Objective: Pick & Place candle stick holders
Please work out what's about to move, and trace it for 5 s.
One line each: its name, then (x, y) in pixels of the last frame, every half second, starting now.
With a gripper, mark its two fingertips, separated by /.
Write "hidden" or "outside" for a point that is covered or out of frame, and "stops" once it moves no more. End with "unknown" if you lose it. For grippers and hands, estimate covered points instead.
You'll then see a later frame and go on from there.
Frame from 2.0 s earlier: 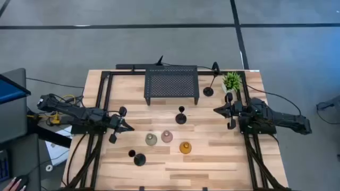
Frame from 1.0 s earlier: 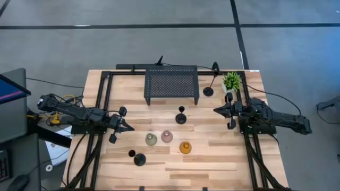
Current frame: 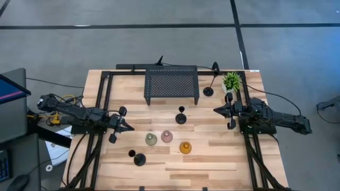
robot's left gripper: (135, 130)/(135, 130) (134, 127)/(134, 127) (134, 127)/(134, 127) (135, 123)/(135, 123) (135, 111)/(135, 111) stops
robot's right gripper: (213, 110)/(213, 110) (213, 110)/(213, 110) (213, 110)/(213, 110) (213, 110)/(213, 110) (213, 109)/(213, 109) (213, 109)/(213, 109) (213, 108)/(213, 108) (214, 108)/(214, 108) (217, 104)/(217, 104) (216, 101)/(216, 101) (214, 103)/(214, 103)

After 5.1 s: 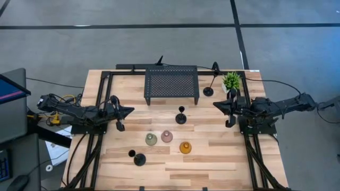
robot's right gripper: (213, 104)/(213, 104) (207, 107)/(207, 107) (204, 109)/(204, 109) (206, 95)/(206, 95) (209, 91)/(210, 90) (209, 88)/(214, 86) (212, 83)/(216, 82) (208, 82)/(211, 80) (209, 80)/(211, 79) (208, 79)/(208, 79) (207, 83)/(208, 83)

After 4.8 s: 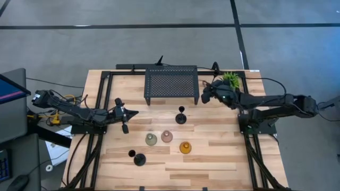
tall black candlestick holder: (211, 85) (212, 83) (214, 82) (211, 84) (211, 84) (211, 84) (211, 84) (212, 83) (203, 75) (194, 68) (188, 65)
robot's right gripper: (206, 84)/(206, 84) (209, 82)/(211, 81) (206, 81)/(213, 78) (202, 85)/(209, 81) (205, 91)/(211, 88) (206, 82)/(213, 79) (208, 78)/(212, 77) (211, 76)/(211, 76) (208, 59)/(208, 59) (190, 55)/(190, 55) (186, 58)/(186, 58)

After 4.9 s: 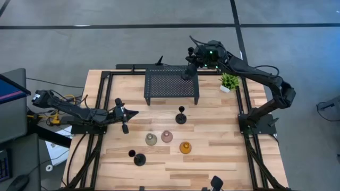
robot's left gripper: (139, 112)/(139, 112) (139, 112)/(139, 112) (139, 112)/(139, 112) (139, 112)/(139, 112) (139, 112)/(139, 112) (139, 112)/(139, 112) (139, 112)/(139, 112) (139, 112)/(139, 112) (140, 116)/(140, 116) (132, 142)/(132, 142) (131, 146)/(131, 147)
robot's right gripper: (186, 58)/(186, 58) (186, 59)/(187, 58) (189, 57)/(192, 53) (212, 73)/(215, 68) (218, 100)/(218, 97) (207, 112)/(207, 109) (201, 117)/(201, 115) (194, 120)/(194, 117) (192, 122)/(192, 119) stops

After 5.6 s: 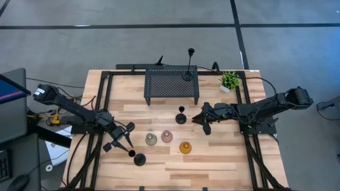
tall black candlestick holder: (137, 158) (137, 158) (137, 158) (137, 158) (137, 158) (137, 157) (140, 153) (141, 145) (139, 131) (140, 112) (141, 88)
robot's left gripper: (133, 148)/(129, 152) (136, 149)/(132, 154) (140, 154)/(136, 158) (139, 156)/(135, 160) (141, 157)/(136, 161) (139, 158)/(138, 160) (144, 152)/(144, 153) (144, 144)/(144, 144) (140, 127)/(140, 127) (141, 110)/(141, 110) (143, 82)/(143, 83)

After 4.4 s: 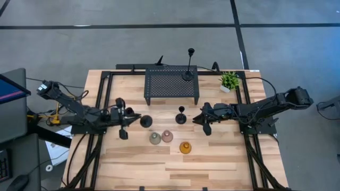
tall black candlestick holder: (139, 117) (141, 92) (147, 73) (153, 63) stops
robot's left gripper: (141, 114)/(141, 115) (141, 86)/(142, 87) (150, 69)/(150, 70) (155, 57)/(155, 58) (154, 58)/(155, 58) (154, 59)/(155, 60) (154, 58)/(156, 61) (151, 57)/(156, 62) (146, 67)/(148, 72) (144, 84)/(144, 85) (140, 111)/(140, 111)

